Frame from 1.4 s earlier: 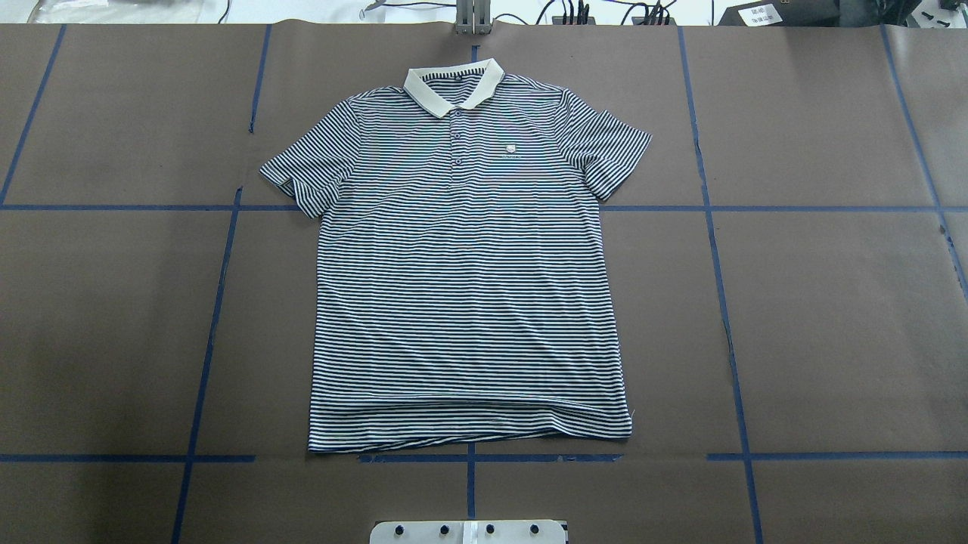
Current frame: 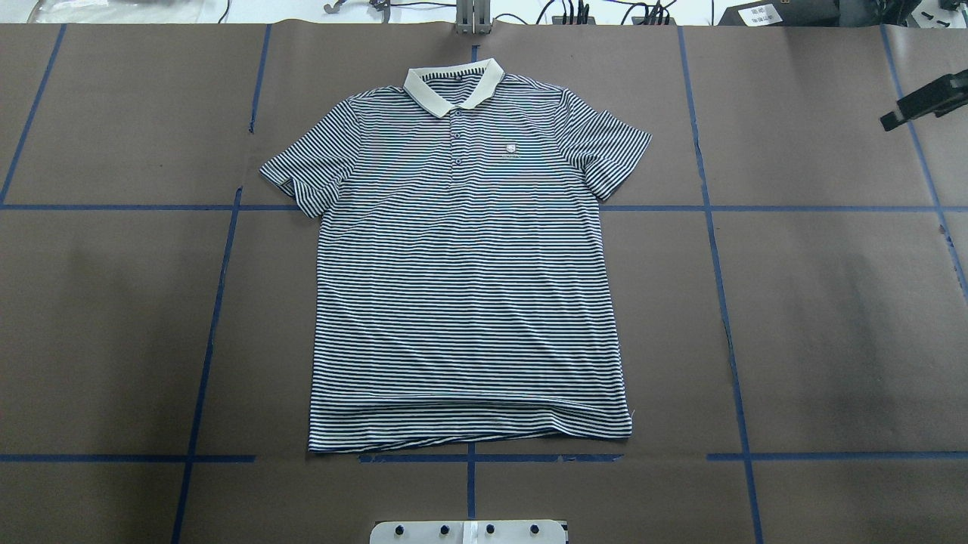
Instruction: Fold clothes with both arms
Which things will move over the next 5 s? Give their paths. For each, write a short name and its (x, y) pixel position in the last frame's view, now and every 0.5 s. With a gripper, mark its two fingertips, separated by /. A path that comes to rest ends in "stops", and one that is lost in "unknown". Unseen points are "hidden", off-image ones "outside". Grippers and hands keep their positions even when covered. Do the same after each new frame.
robot's right gripper: (885, 124)/(932, 111) (764, 107)/(808, 96) (666, 126)/(712, 119) (629, 138)/(675, 131) (623, 143)/(669, 134) (626, 145)/(666, 138) (634, 141)/(646, 139) (631, 132)/(631, 132) (635, 137)/(640, 136) (630, 138)/(661, 132) (633, 140)/(661, 135)

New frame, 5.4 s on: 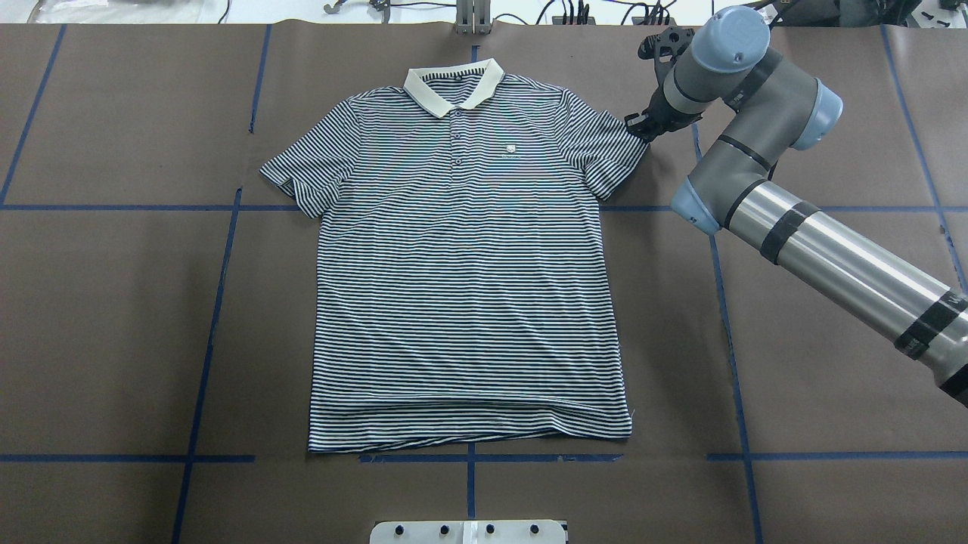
robot's left gripper: outside outside outside outside outside (11, 76)/(59, 88) (162, 119)/(212, 109) (221, 160)/(270, 149) (241, 175)/(289, 164) (247, 172)/(286, 163) (267, 167)/(275, 165)
robot's right gripper: (645, 138)/(646, 138) (633, 129)/(633, 129) (593, 134)/(594, 133) (529, 124)/(529, 124) (505, 134)/(507, 133) (476, 137)/(519, 133) (521, 134)/(580, 132) (608, 130)/(668, 126) (618, 133)/(678, 129) stops

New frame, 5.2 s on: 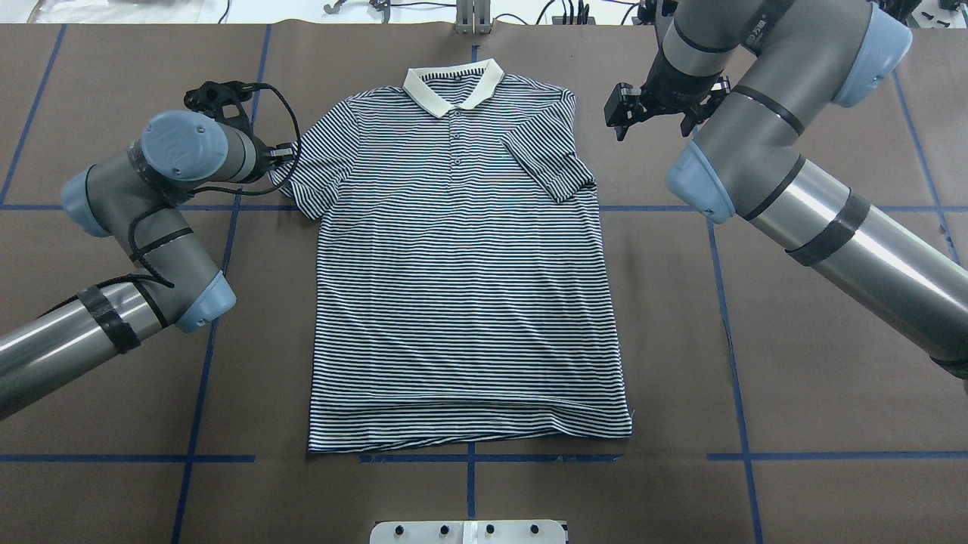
robot's left gripper: (273, 164)/(274, 164) (296, 144)/(297, 144) (364, 126)/(365, 126) (402, 131)/(405, 129) (397, 133)/(436, 120) (348, 174)/(404, 163) (274, 213)/(335, 208) (275, 216)/(337, 209) stops
robot's right gripper: (621, 137)/(680, 132) (623, 138)/(682, 133) (627, 140)/(684, 137) (637, 138)/(694, 136) (637, 141)/(694, 139) (638, 219)/(697, 221) (606, 343)/(665, 345) (595, 391)/(653, 394) (600, 406)/(657, 408) (595, 421)/(649, 421) (606, 426)/(634, 427)

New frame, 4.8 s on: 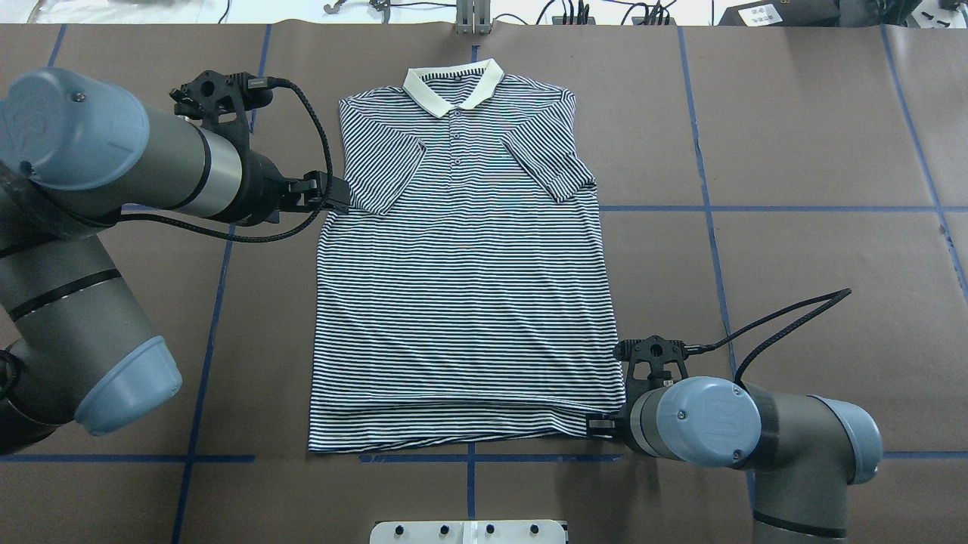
robot's left gripper: (281, 214)/(344, 205) (281, 214)/(344, 206) (280, 223)/(342, 212) (305, 338)/(364, 316) (297, 416)/(353, 386) (296, 446)/(352, 416) (294, 450)/(349, 420) (296, 450)/(345, 423) (316, 444)/(334, 434) (326, 447)/(329, 445) (332, 448)/(334, 447)
robot's right gripper: (598, 425)/(645, 425) (614, 428)/(623, 428) (616, 426)/(618, 426) (614, 412)/(615, 412) (609, 406)/(611, 406) (608, 405)/(610, 405) (609, 403)/(610, 403) (610, 400)/(611, 400) (610, 398)/(612, 398) (611, 397)/(612, 397) (620, 394)/(622, 394)

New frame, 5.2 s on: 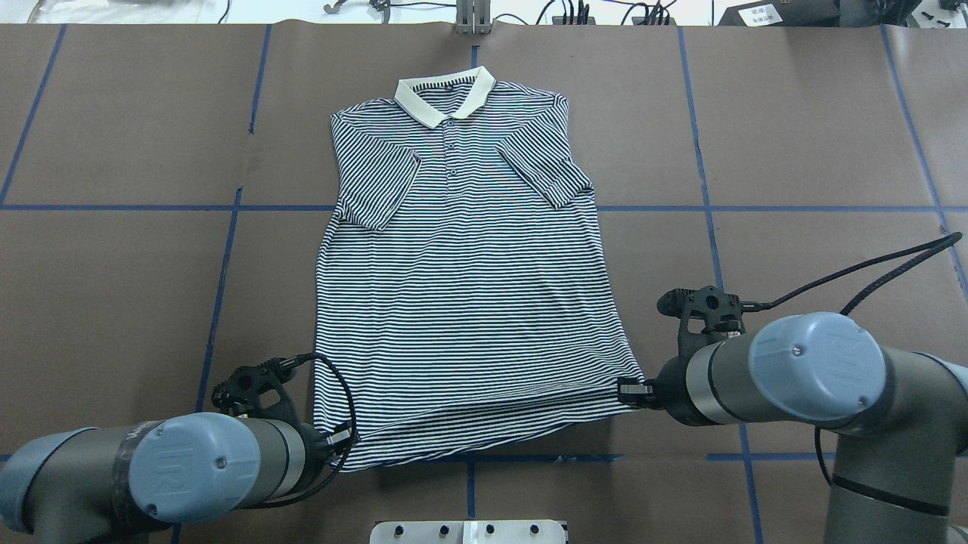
striped polo shirt: (463, 278) (478, 317) (476, 344) (472, 301) (474, 263) (472, 246) (471, 236) stops
robot's left gripper: (333, 452)/(335, 450) (338, 479)/(341, 477) (323, 507)/(326, 506) (319, 427)/(322, 427) (310, 331)/(313, 330) (311, 243)/(314, 243) (319, 205)/(322, 204) (326, 193)/(328, 192) (324, 185)/(326, 184) (326, 185)/(328, 185) (334, 181)/(336, 180)
robot's right gripper: (637, 401)/(639, 401) (661, 465)/(663, 465) (662, 483)/(664, 483) (624, 360)/(626, 360) (630, 259)/(631, 259) (621, 192)/(622, 192) (601, 146)/(603, 146) (589, 129)/(590, 129) stops

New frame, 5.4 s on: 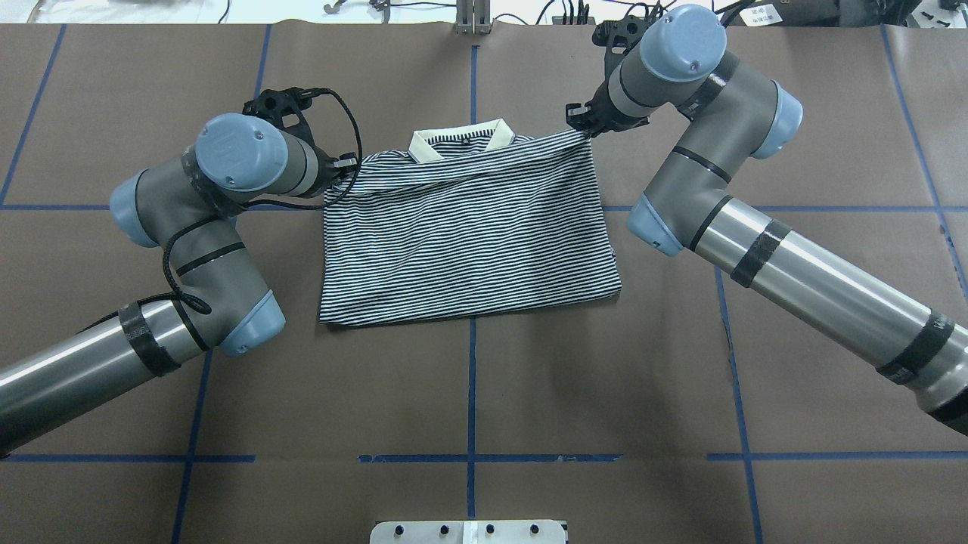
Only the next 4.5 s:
striped polo shirt: (470, 230) (470, 230) (470, 230) (470, 230) (470, 230) (470, 230) (470, 230) (478, 241) (531, 299) (575, 358)
robot's left gripper: (335, 180)/(338, 179) (306, 167)/(344, 154) (291, 155)/(342, 137) (292, 151)/(344, 131) (292, 151)/(344, 130) (292, 150)/(345, 130) (292, 149)/(345, 129) (294, 149)/(347, 129) (295, 149)/(350, 128) (303, 158)/(360, 137)
robot's right gripper: (586, 132)/(591, 132) (575, 139)/(612, 140) (587, 177)/(637, 183) (581, 239)/(633, 250) (588, 265)/(641, 275) (585, 278)/(635, 287) (603, 287)/(610, 289) (614, 296)/(615, 296) (664, 399)/(665, 399) (706, 506)/(709, 506)

